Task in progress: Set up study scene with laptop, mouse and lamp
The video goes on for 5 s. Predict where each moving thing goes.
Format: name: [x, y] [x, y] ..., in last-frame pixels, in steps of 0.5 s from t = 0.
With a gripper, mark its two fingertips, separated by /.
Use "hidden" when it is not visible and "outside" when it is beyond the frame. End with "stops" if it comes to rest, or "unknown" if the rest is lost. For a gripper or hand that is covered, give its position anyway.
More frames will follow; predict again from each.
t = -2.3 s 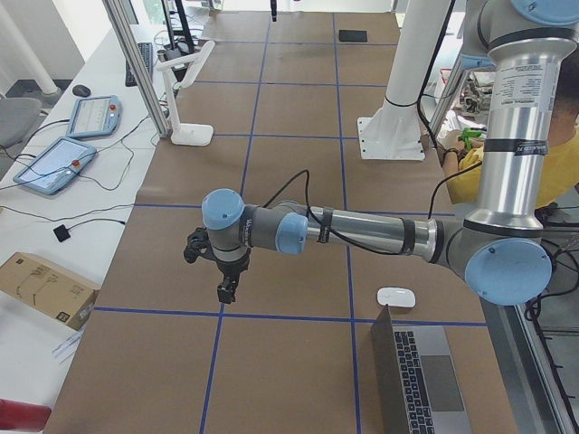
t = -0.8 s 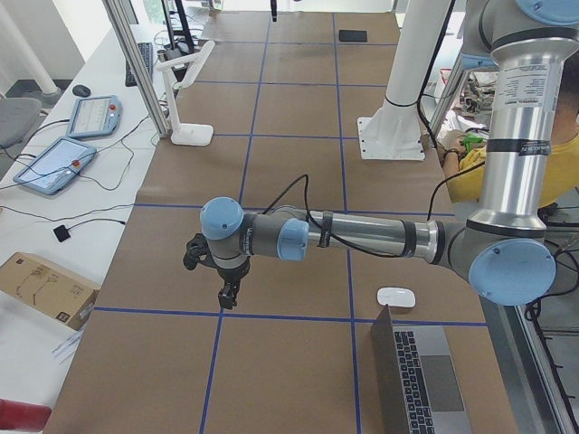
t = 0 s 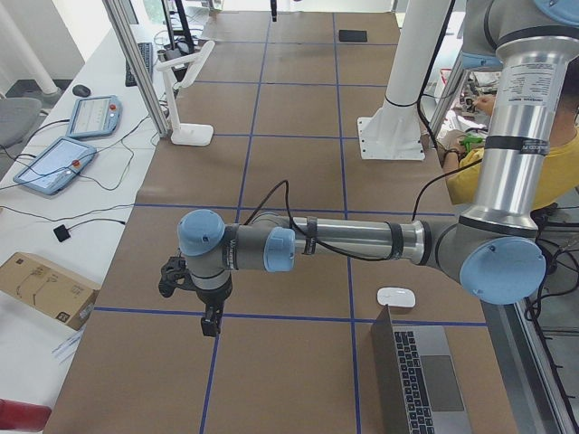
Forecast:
grey open laptop: [417, 380] [417, 380] [417, 380] [417, 380] [417, 380] [417, 380] [417, 380] [417, 380] [417, 380] [417, 380] [401, 379]
robot's left gripper: [215, 328]/[224, 295] [252, 366]/[247, 329] [332, 383]/[304, 352] [410, 358]/[370, 345] [427, 362]/[390, 356] [423, 376]/[387, 373] [425, 379]/[390, 376] [424, 380]/[391, 377] [417, 380]/[391, 378] [406, 380]/[395, 379] [392, 379]/[390, 379]

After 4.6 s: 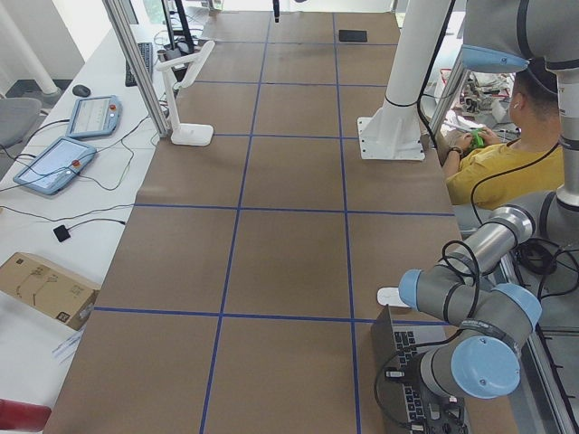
grey open laptop: [417, 380] [399, 379] [380, 379] [362, 378] [313, 345] [264, 310] [235, 266] [228, 211] [233, 174] [247, 161] [249, 159]
robot's left gripper: [404, 379]/[396, 379] [391, 379]/[389, 378] [375, 378]/[374, 378] [346, 363]/[344, 362] [303, 335]/[301, 335] [247, 285]/[245, 284] [207, 218]/[206, 218] [199, 158]/[197, 158] [211, 131]/[210, 131] [224, 120]/[223, 120] [233, 118]/[232, 118]

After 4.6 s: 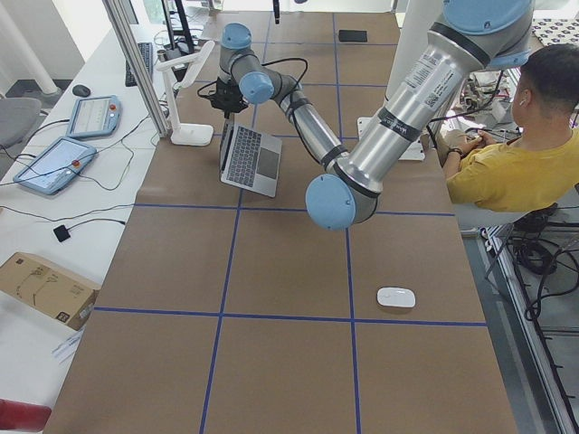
robot's left gripper: [226, 119]/[225, 119] [233, 118]/[232, 118] [226, 119]/[225, 119] [228, 125]/[227, 124] [232, 126]/[229, 125] [240, 123]/[222, 118] [244, 125]/[221, 114] [245, 155]/[226, 137] [246, 218]/[240, 190] [262, 271]/[263, 240] [271, 286]/[272, 253]
robot's right gripper: [278, 26]/[277, 17] [278, 26]/[277, 17] [278, 26]/[277, 17] [278, 26]/[277, 17] [278, 26]/[277, 17] [278, 26]/[276, 17] [278, 26]/[276, 17] [277, 25]/[275, 17] [275, 24]/[273, 15] [281, 24]/[279, 16] [302, 22]/[301, 15]

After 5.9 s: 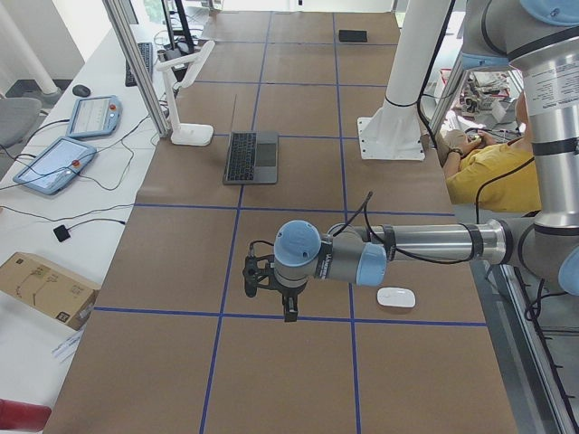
robot's left gripper: [288, 314]/[287, 281] [298, 332]/[297, 298] [303, 338]/[301, 305] [305, 342]/[302, 308] stops
robot's right gripper: [301, 7]/[305, 1] [297, 7]/[305, 0] [303, 9]/[312, 7] [304, 5]/outside outside outside [315, 4]/outside [329, 11]/[344, 6] [331, 21]/[345, 14] [332, 30]/[344, 24] [337, 31]/[348, 26]

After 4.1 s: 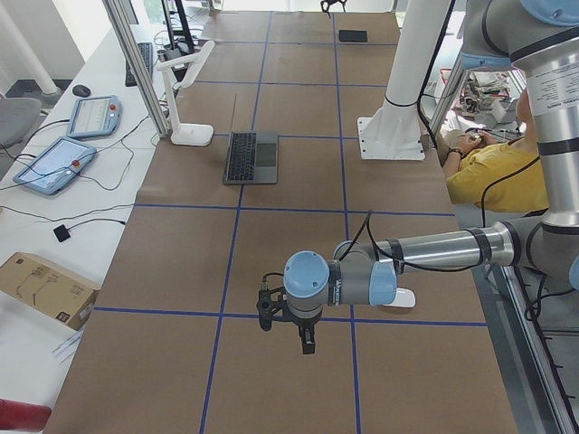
black mouse pad: [353, 36] [353, 36] [353, 36] [353, 36] [353, 36] [352, 36] [349, 37] [337, 38] [320, 40] [303, 44] [287, 58]
robot's right gripper: [332, 24]/[344, 18] [333, 30]/[345, 25] [338, 32]/[349, 26] [340, 33]/[350, 27] [340, 34]/[348, 29] [340, 34]/[346, 30] [339, 32]/[339, 32] [332, 30]/[333, 30] [315, 27]/[315, 27] [297, 28]/[297, 28] [281, 37]/[281, 37]

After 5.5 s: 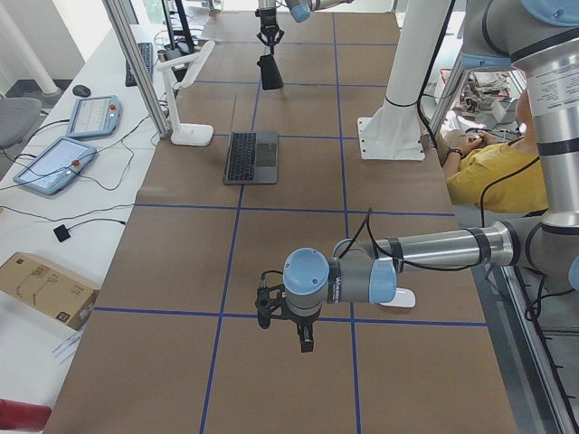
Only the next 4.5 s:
black mouse pad: [271, 72] [273, 90] [274, 102] [273, 105] [272, 107] [269, 110] [267, 114] stops
robot's right gripper: [272, 62]/[272, 62] [272, 82]/[272, 82] [268, 86]/[268, 86] [261, 91]/[261, 91] [256, 99]/[256, 99] [253, 105]/[254, 105] [249, 109]/[249, 109] [246, 110]/[248, 111] [239, 106]/[256, 110] [243, 99]/[260, 99]

